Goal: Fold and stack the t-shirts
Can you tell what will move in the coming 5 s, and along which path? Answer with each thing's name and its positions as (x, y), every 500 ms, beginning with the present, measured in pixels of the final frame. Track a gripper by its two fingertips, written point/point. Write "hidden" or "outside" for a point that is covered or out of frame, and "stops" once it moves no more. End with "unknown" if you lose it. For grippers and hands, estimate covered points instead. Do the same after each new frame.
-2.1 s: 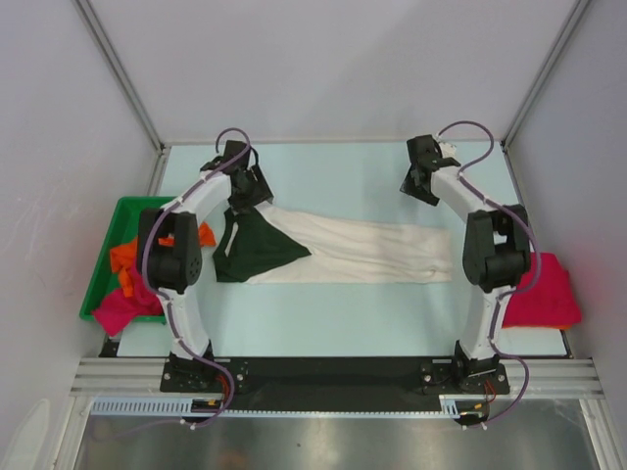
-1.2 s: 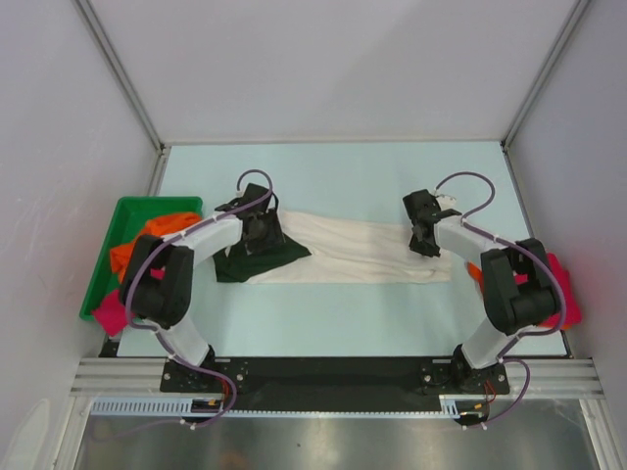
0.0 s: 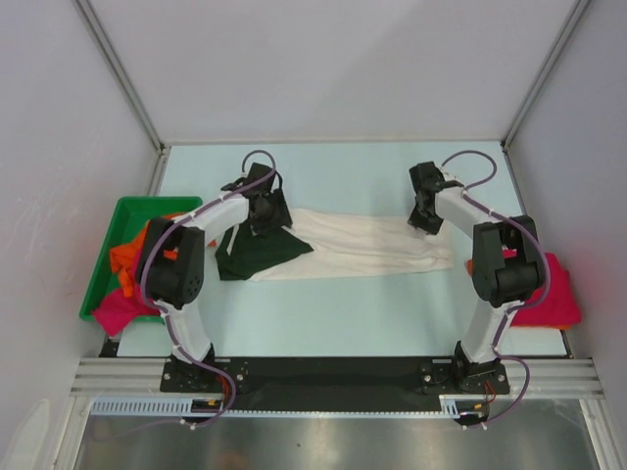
white and dark green t-shirt: (326, 244) (326, 244) (326, 244) (326, 244) (326, 244) (329, 245) (334, 246) (340, 242) stops
robot's left gripper: (271, 234)/(289, 227) (264, 246)/(280, 240) (256, 281)/(256, 281) (252, 296)/(252, 296) (263, 284)/(263, 284) (265, 277)/(265, 277) (263, 254)/(263, 254) (275, 227)/(275, 227) stops
robot's right gripper: (418, 227)/(427, 231) (420, 197)/(431, 201) (424, 197)/(424, 197) (424, 211)/(424, 211) (423, 217)/(423, 217) (423, 233)/(423, 233) (416, 257)/(416, 257) (396, 279)/(396, 279) (395, 267)/(397, 267) (418, 246)/(419, 246) (405, 258)/(405, 258)

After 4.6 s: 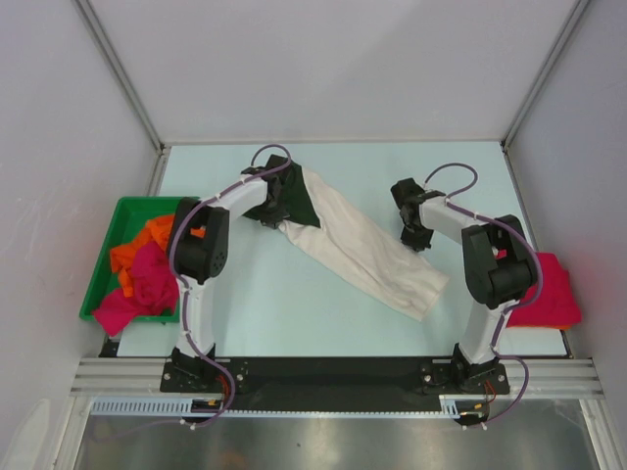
white and dark green t-shirt: (345, 240) (342, 241) (336, 244) (322, 251) (320, 250) (320, 250) (325, 244) (331, 238) (334, 234) stops
robot's left gripper: (275, 227)/(275, 227) (279, 218)/(279, 218) (287, 206)/(287, 206) (301, 203)/(301, 203) (286, 182)/(288, 182) (293, 219)/(293, 219) (307, 227)/(307, 227) (317, 208)/(317, 208) (308, 205)/(308, 205) (316, 260)/(316, 260) (311, 287)/(311, 287)
robot's right gripper: (417, 249)/(418, 249) (394, 265)/(395, 265) (364, 284)/(364, 284) (318, 303)/(319, 303) (349, 230)/(363, 232) (349, 218)/(349, 218) (351, 220)/(351, 220) (357, 201)/(357, 201) (355, 192)/(368, 195) (357, 239)/(376, 241) (355, 293)/(367, 293)

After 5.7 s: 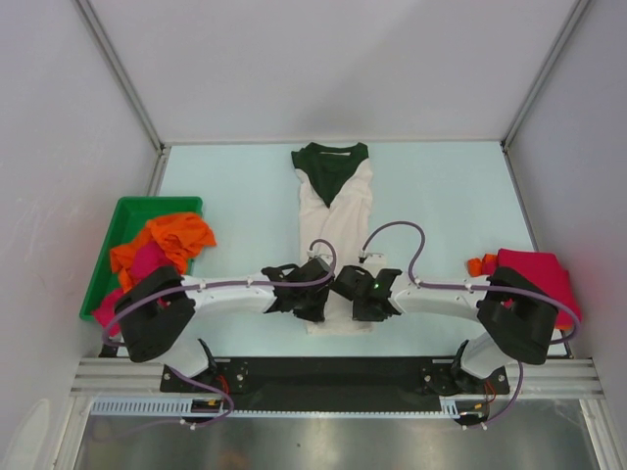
white and dark green t-shirt: (334, 234) (334, 234) (334, 234) (334, 234) (334, 234) (334, 234) (334, 234) (333, 236) (331, 241) (330, 236) (331, 219)
robot's left gripper: (322, 319)/(322, 319) (322, 320)/(322, 320) (296, 328)/(299, 328) (286, 332)/(295, 333) (290, 327)/(300, 328) (300, 322)/(312, 323) (303, 326)/(309, 326) (308, 329)/(308, 329) (301, 335)/(301, 335) (292, 320)/(292, 320) (297, 282)/(297, 282)
robot's right gripper: (360, 316)/(368, 316) (361, 317)/(370, 318) (359, 321)/(378, 322) (363, 328)/(381, 329) (362, 328)/(379, 329) (362, 328)/(378, 329) (362, 328)/(378, 329) (363, 329)/(367, 329) (363, 333)/(363, 333) (361, 322)/(361, 322) (368, 271)/(368, 271)

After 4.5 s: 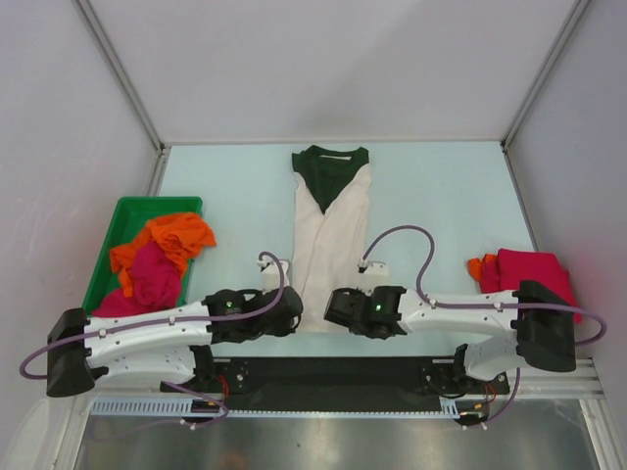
white and dark green t-shirt: (330, 237) (331, 220) (331, 208) (331, 201) (331, 201) (331, 201) (331, 201) (331, 205) (336, 223) (339, 238) (340, 246)
robot's left gripper: (292, 320)/(292, 320) (298, 282)/(298, 282) (298, 216)/(298, 216) (303, 196)/(303, 196) (293, 197)/(299, 195) (300, 201)/(300, 201) (311, 237)/(311, 237) (310, 261)/(310, 261) (308, 298)/(308, 298) (293, 328)/(293, 328) (295, 288)/(301, 288)
robot's right gripper: (361, 322)/(361, 322) (368, 271)/(368, 271) (366, 213)/(366, 213) (365, 188)/(365, 188) (357, 196)/(368, 199) (356, 205)/(356, 205) (351, 241)/(351, 241) (352, 252)/(352, 252) (348, 278)/(348, 278) (350, 297)/(350, 297) (350, 293)/(363, 294)

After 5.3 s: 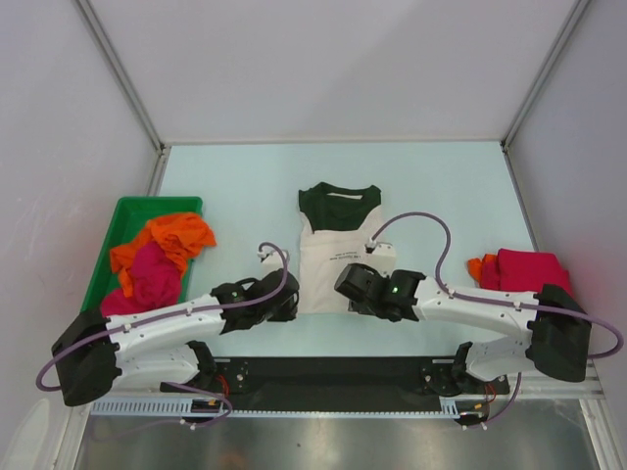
white and dark green t-shirt: (340, 250) (340, 250) (340, 250) (340, 250) (340, 250) (340, 250) (341, 252) (342, 246) (342, 232) (342, 219) (343, 209)
robot's left gripper: (289, 308)/(295, 308) (284, 320)/(297, 319) (293, 306)/(306, 306) (291, 310)/(305, 310) (295, 311)/(304, 311) (303, 312)/(303, 312) (300, 314)/(300, 314) (301, 292)/(301, 292) (303, 238)/(303, 238) (309, 183)/(309, 183) (308, 174)/(308, 174)
robot's right gripper: (354, 301)/(369, 302) (365, 311)/(384, 314) (372, 310)/(389, 313) (370, 308)/(386, 310) (370, 309)/(377, 309) (371, 309)/(371, 309) (371, 313)/(371, 313) (377, 294)/(377, 294) (382, 238)/(382, 238) (377, 192)/(377, 192) (374, 183)/(374, 183)

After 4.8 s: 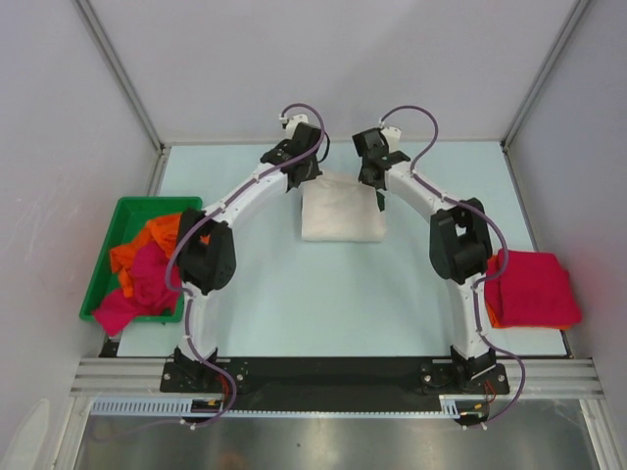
robot's left gripper: (307, 172)/(307, 172) (310, 177)/(310, 177) (295, 167)/(309, 163) (325, 191)/(326, 191) (324, 216)/(324, 216) (310, 204)/(315, 203) (314, 243)/(317, 243) (317, 216)/(321, 215) (323, 234)/(325, 233) (306, 205)/(313, 204) (266, 254)/(280, 255)
robot's right gripper: (374, 180)/(374, 180) (373, 191)/(373, 191) (370, 174)/(380, 177) (357, 208)/(357, 208) (358, 216)/(358, 216) (357, 201)/(364, 202) (360, 242)/(364, 243) (353, 213)/(359, 213) (361, 227)/(365, 228) (363, 195)/(376, 196) (370, 228)/(407, 226)

